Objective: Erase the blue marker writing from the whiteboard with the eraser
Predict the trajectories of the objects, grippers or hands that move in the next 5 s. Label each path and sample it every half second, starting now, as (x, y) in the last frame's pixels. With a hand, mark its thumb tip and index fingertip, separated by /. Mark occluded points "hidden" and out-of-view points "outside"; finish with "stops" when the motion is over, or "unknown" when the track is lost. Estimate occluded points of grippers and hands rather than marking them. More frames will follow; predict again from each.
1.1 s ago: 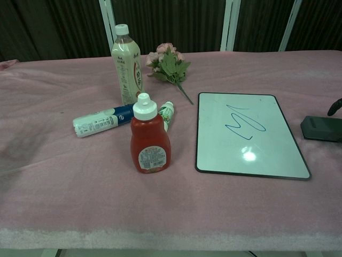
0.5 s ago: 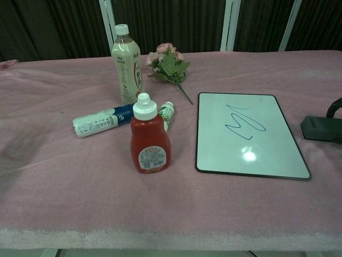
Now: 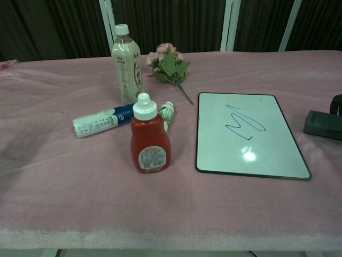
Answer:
black whiteboard eraser: (330, 126) (293, 114) (252, 118) (238, 128) (235, 128) (244, 110) (253, 104) (263, 115) (276, 124) (307, 120) (329, 127)
five-fingered robot hand: (341, 135)/(332, 115) (293, 118)/(295, 102) (245, 122)/(250, 107) (231, 132)/(236, 116) (227, 133)/(231, 116) (236, 115)/(242, 100) (244, 110)/(251, 94) (255, 121)/(259, 103) (268, 131)/(270, 111) (298, 128)/(300, 106) (325, 138)/(315, 114)

